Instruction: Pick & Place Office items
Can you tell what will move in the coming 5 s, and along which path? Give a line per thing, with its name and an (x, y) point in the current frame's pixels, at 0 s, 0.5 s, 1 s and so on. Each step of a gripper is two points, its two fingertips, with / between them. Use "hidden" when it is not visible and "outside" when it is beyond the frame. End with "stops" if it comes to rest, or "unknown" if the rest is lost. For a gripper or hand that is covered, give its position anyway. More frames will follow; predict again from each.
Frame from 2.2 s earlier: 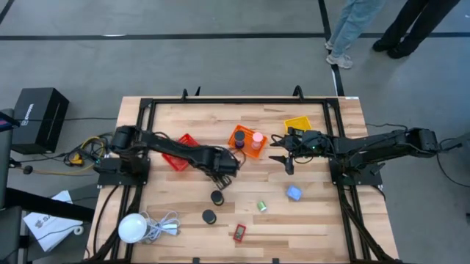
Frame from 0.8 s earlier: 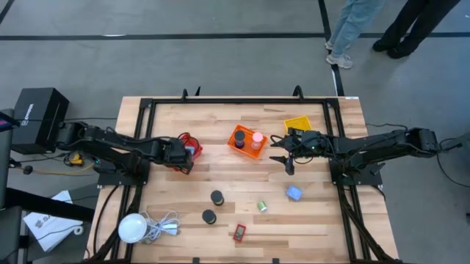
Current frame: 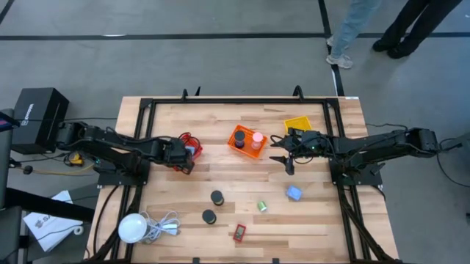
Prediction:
robot's left gripper: (177, 159)/(184, 162) (192, 152)/(197, 156) (204, 161)/(207, 168) (205, 162)/(208, 170) (206, 162)/(208, 170) (205, 160)/(207, 168) (200, 158)/(202, 166) stops
robot's right gripper: (269, 157)/(270, 146) (267, 159)/(268, 147) (266, 163)/(266, 152) (266, 160)/(265, 149) (257, 172)/(255, 159) (219, 196)/(215, 183) (211, 207)/(207, 196) (212, 207)/(207, 195) (213, 205)/(208, 193) stops

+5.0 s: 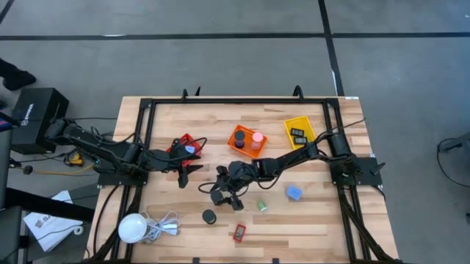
yellow jar with black lid: (217, 198) (217, 195) (219, 182) (230, 165) (242, 145) hidden hidden hidden hidden hidden (251, 144)
robot's right gripper: (215, 204)/(211, 192) (215, 200)/(211, 191) (215, 188)/(212, 179) (227, 170)/(225, 161) (246, 152)/(244, 143) (250, 149)/(249, 140) (247, 150)/(246, 141) (242, 143)/(241, 136) (243, 147)/(243, 142) (255, 169)/(253, 162) (276, 187)/(274, 179)

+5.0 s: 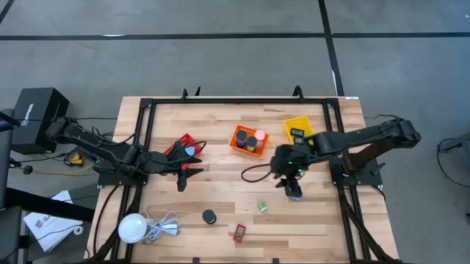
robot's right gripper: (276, 187)/(274, 179) (302, 183)/(306, 177) (293, 191)/(295, 184) (270, 195)/(268, 186) (247, 222)/(238, 210) (239, 241)/(230, 231) (243, 238)/(232, 230) (247, 235)/(236, 227) (249, 228)/(238, 222) (245, 224)/(235, 218) (244, 226)/(237, 222)

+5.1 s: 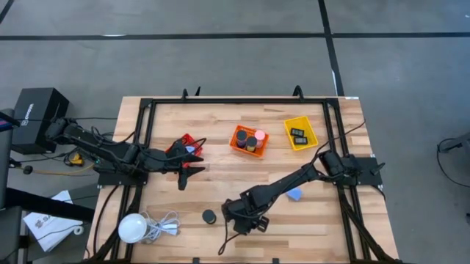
robot's right gripper: (245, 226)/(237, 221) (243, 223)/(237, 220) (245, 218)/(240, 215) (251, 195)/(247, 191) (268, 174)/(264, 169) (284, 154)/(282, 148) (301, 142)/(300, 136) (298, 138)/(298, 132) (298, 135)/(299, 128) (302, 139)/(304, 129) (304, 140)/(308, 129)

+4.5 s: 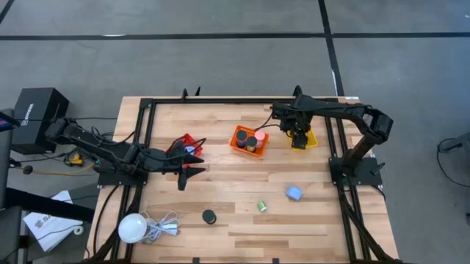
robot's right gripper: (302, 139)/(304, 129) (304, 140)/(308, 129) (299, 158)/(303, 149) (275, 178)/(281, 172) (266, 194)/(272, 187) (261, 216)/(265, 207) (263, 211)/(271, 203) (261, 208)/(268, 202) (256, 211)/(263, 206) (260, 211)/(265, 206) (258, 206)/(261, 202)

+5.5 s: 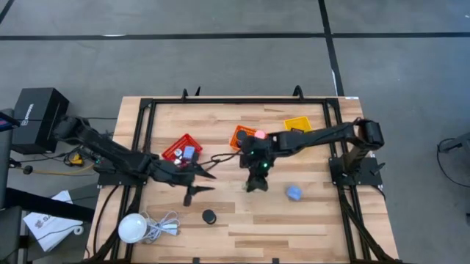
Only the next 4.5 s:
green thread spool: (248, 187) (245, 181) (240, 178) (237, 177) stops
robot's left gripper: (216, 178)/(215, 187) (227, 175)/(226, 185) (235, 171)/(232, 185) (241, 168)/(237, 183) (243, 172)/(238, 187) (242, 172)/(239, 182) (242, 172)/(239, 181) (242, 171)/(239, 180) (242, 170)/(239, 179) (239, 168)/(237, 177)
robot's right gripper: (247, 191)/(247, 187) (246, 185)/(246, 181) (241, 183)/(240, 179) stops

